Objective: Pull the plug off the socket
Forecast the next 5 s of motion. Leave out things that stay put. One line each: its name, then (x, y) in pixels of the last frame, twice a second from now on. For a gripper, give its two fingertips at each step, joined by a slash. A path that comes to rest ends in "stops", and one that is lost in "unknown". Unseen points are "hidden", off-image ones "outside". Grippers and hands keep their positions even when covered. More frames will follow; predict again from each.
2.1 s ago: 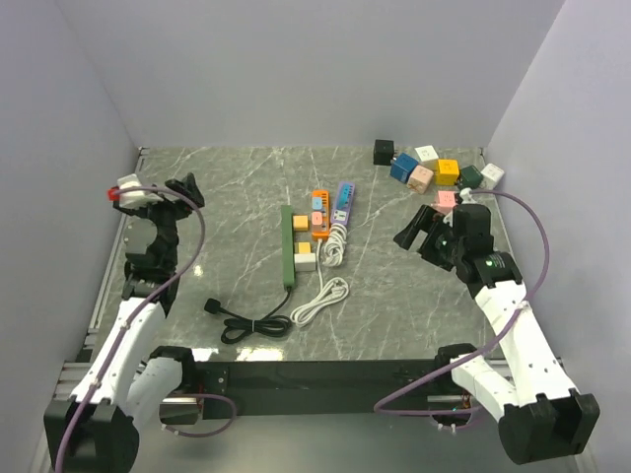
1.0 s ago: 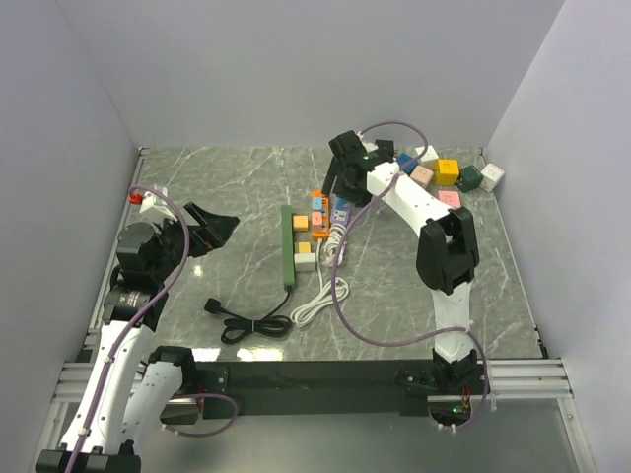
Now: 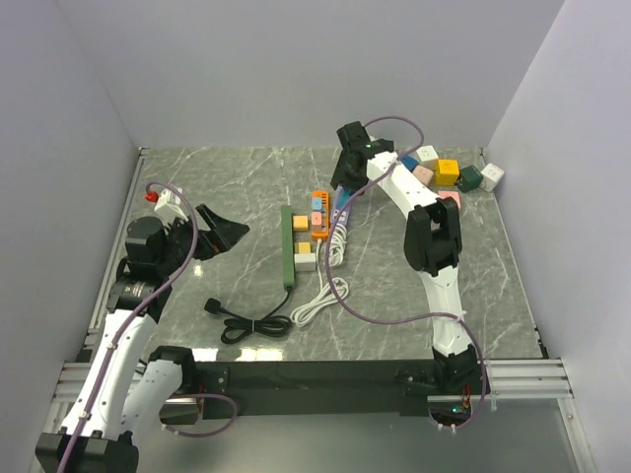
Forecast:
orange power strip: (320, 215) (321, 217) (325, 227) (331, 240) (331, 240) (331, 240) (331, 240) (331, 240) (331, 240) (328, 246) (326, 249)
purple power strip: (342, 204) (349, 215) (359, 241) (351, 257) stops
teal plug: (344, 196) (350, 205) (364, 235) (375, 249) (414, 185) (430, 180) (435, 189) stops
light blue plug: (317, 204) (318, 207) (318, 212) hidden hidden (327, 231) (327, 231) (327, 231) (327, 231) (331, 231) (360, 210)
small pink plug: (317, 219) (318, 222) (323, 233) (328, 247) (328, 247) (328, 247) (328, 247) (328, 247) (328, 247) (326, 253) (325, 257)
robot's left gripper: (226, 235)/(247, 226) (248, 237)/(269, 229) (301, 244)/(324, 241) (322, 246)/(344, 241) (315, 229)/(337, 225) (290, 232)/(314, 224) (275, 231)/(298, 222) (262, 243)/(285, 235) (257, 250)/(281, 241) (271, 252)/(294, 243) (301, 228)/(323, 218)
robot's right gripper: (336, 190)/(350, 195) (339, 201)/(343, 202) (358, 244)/(362, 245) (362, 262)/(365, 263) (415, 182)/(418, 184) (424, 163)/(439, 184) (396, 171)/(420, 189) (310, 224)/(337, 223) (313, 234)/(333, 232) (320, 244)/(329, 244) (328, 229)/(335, 231)

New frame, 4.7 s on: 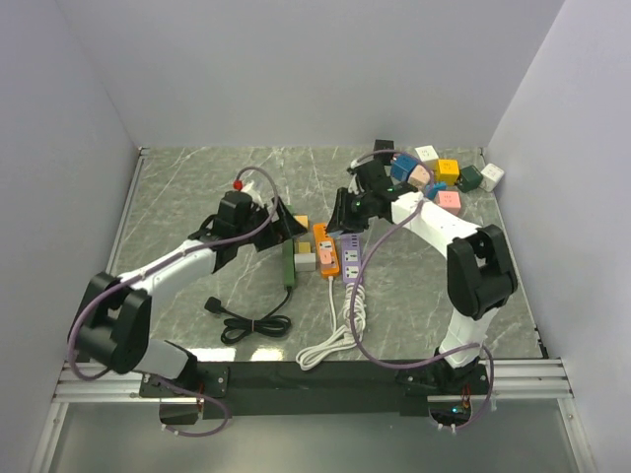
light blue plug: (335, 231) (382, 191) (398, 185) hidden (393, 190) (393, 190) (393, 190) hidden (393, 190) (393, 190) hidden
small pink plug: (325, 257) (325, 257) (325, 257) (325, 257) (326, 257) (325, 258) (337, 255) (364, 232) (398, 205) (414, 197) hidden
robot's left gripper: (284, 240)/(306, 230) (301, 228)/(323, 218) (289, 231)/(311, 222) (272, 234)/(294, 223) (259, 242)/(281, 231) (255, 249)/(277, 237) (278, 245)/(299, 234) (313, 239)/(334, 228) (303, 234)/(326, 224) (279, 237)/(306, 228) (271, 243)/(299, 238)
robot's right gripper: (327, 232)/(335, 233) (369, 198)/(377, 202) (400, 186)/(412, 195) (389, 187)/(413, 199) (320, 248)/(340, 244) (318, 261)/(327, 258) (331, 257)/(340, 256) (345, 238)/(353, 240) (406, 197)/(412, 203) (411, 179)/(431, 199) (373, 210)/(399, 223)

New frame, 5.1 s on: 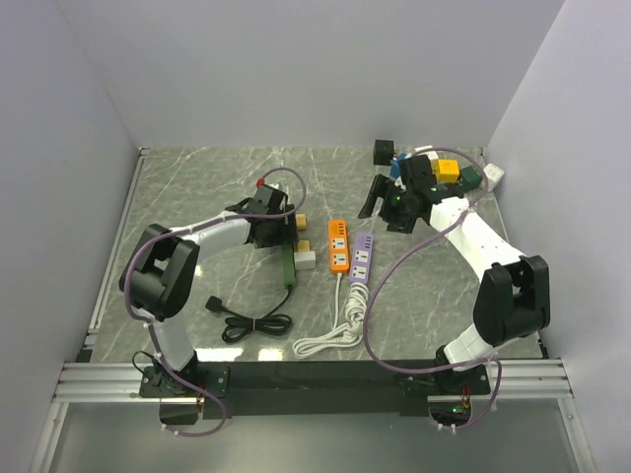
green power strip: (287, 245) (283, 247) (284, 252) (283, 250) (285, 248) (294, 236) (301, 233) (298, 239) (285, 235) (299, 243) (306, 247)
light orange plug: (299, 222) (297, 222) (299, 226) (298, 223) (303, 220) (317, 210) (328, 210) (338, 220) (372, 204) (423, 172) (425, 156)
white charger plug: (305, 260) (298, 261) (296, 266) (295, 265) (296, 263) (300, 252) (303, 250) (304, 254) (296, 248) (309, 257) (314, 259)
small yellow plug: (303, 246) (298, 247) (298, 253) (297, 251) (300, 249) (307, 239) (314, 237) (312, 240) (299, 235) (312, 243) (319, 245)
robot's left gripper: (273, 244)/(297, 241) (284, 237)/(291, 236) (281, 246)/(288, 244) (281, 242)/(288, 240) (280, 243)/(286, 241) (293, 217)/(300, 216) (298, 229)/(304, 227) (300, 231)/(306, 229) (274, 228)/(281, 225) (296, 236)/(303, 233) (303, 242)/(309, 239)
robot's right gripper: (361, 216)/(387, 227) (328, 208)/(349, 218) (298, 209)/(317, 218) (291, 216)/(306, 224) (295, 220)/(300, 223) (319, 197)/(324, 202) (325, 212)/(330, 217) (327, 214)/(333, 219) (369, 209)/(375, 214) (423, 171)/(426, 179) (433, 134)/(439, 159)

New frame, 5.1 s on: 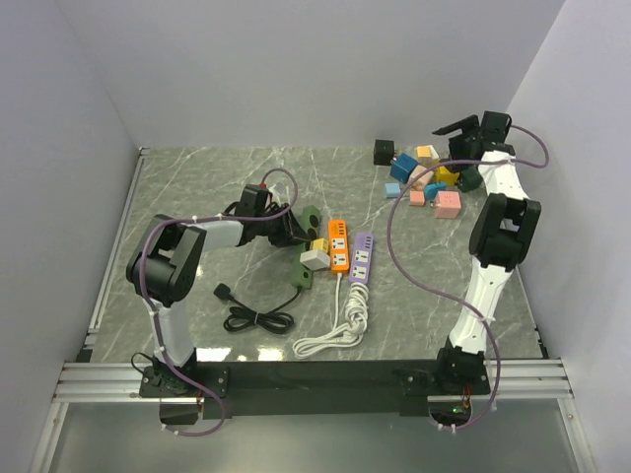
green power strip: (307, 247) (308, 246) (308, 245) (309, 244) (309, 245) (315, 236) (321, 226) (310, 238) (296, 245) (293, 247) (293, 250)
white charger plug: (314, 259) (315, 257) (316, 256) (317, 256) (317, 257) (325, 247) (333, 238) (327, 247) (347, 227) (394, 186) (430, 160)
small yellow plug: (319, 245) (320, 244) (321, 242) (322, 240) (322, 241) hidden hidden (322, 237) (309, 244) (306, 245) (305, 248)
robot's left gripper: (304, 242)/(310, 239) (305, 241)/(311, 237) (305, 241)/(311, 237) (306, 237)/(312, 234) (304, 239)/(310, 235) (309, 225)/(314, 222) (313, 222)/(318, 219) (306, 236)/(311, 232) (290, 241)/(296, 238) stops
robot's right gripper: (434, 134)/(440, 160) (343, 202)/(364, 215) (316, 248)/(341, 257) (301, 248)/(322, 258) (304, 256)/(319, 263) (315, 243)/(330, 248) (321, 239)/(337, 243) (307, 254)/(324, 258) (337, 222)/(352, 227) (383, 184)/(397, 196) (427, 153)/(435, 169)

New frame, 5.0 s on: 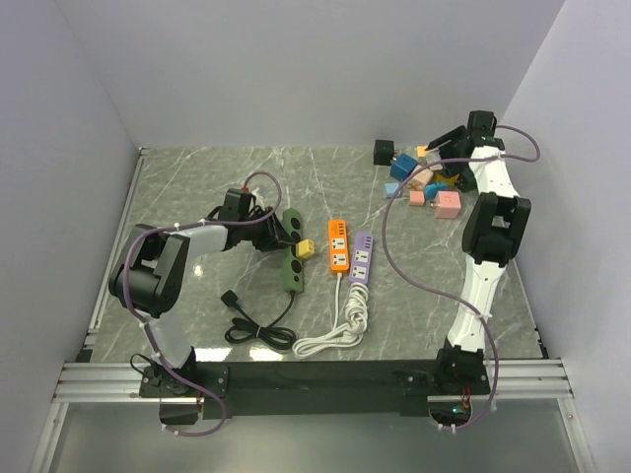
green power strip: (293, 250) (293, 248) (295, 247) (297, 246) (297, 242) (309, 233) (316, 229) (319, 226) (310, 235) (297, 247) (299, 248)
light orange plug: (423, 154) (414, 144) (413, 144) (413, 144) (413, 144) (413, 144) (413, 144) (413, 144) hidden hidden (413, 144)
white charger plug: (433, 159) (419, 174) (419, 174) (419, 174) (419, 174) (419, 174) (419, 174) (419, 174) hidden hidden (419, 174)
small yellow plug: (305, 248) (306, 246) (307, 246) (309, 245) (310, 242) (323, 233) (329, 229) (331, 226) (350, 214) (388, 188) (424, 162)
robot's left gripper: (288, 246)/(294, 242) (289, 244)/(295, 240) (291, 242)/(297, 239) (292, 241)/(298, 237) (290, 239)/(296, 235) (301, 230)/(306, 227) (309, 225)/(314, 222) (310, 223)/(315, 220) (299, 235)/(304, 232) (290, 243)/(296, 239) (284, 248)/(299, 237)
robot's right gripper: (426, 151)/(435, 169) (429, 146)/(442, 169) (321, 223)/(342, 232) (300, 249)/(318, 254) (299, 248)/(306, 250) (314, 238)/(321, 240) (325, 231)/(332, 233) (325, 230)/(333, 230) (340, 222)/(348, 223) (385, 188)/(392, 193) (420, 157)/(423, 164)

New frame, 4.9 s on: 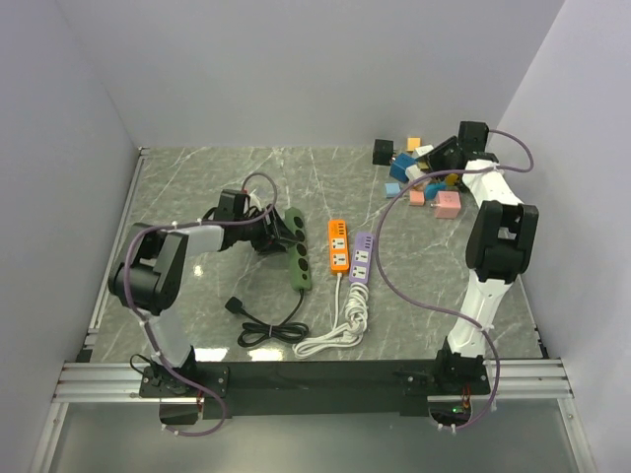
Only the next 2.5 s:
small yellow plug: (422, 164) (440, 155) (430, 158) stops
robot's left gripper: (285, 249)/(298, 240) (280, 237)/(300, 224) (279, 233)/(299, 221) (276, 212)/(297, 202) (263, 217)/(286, 210) (247, 222)/(272, 216)
robot's right gripper: (417, 161)/(421, 168) (435, 148)/(436, 156) (430, 139)/(431, 164) (428, 121)/(438, 145) (405, 221)/(426, 237) (433, 255)/(456, 274)

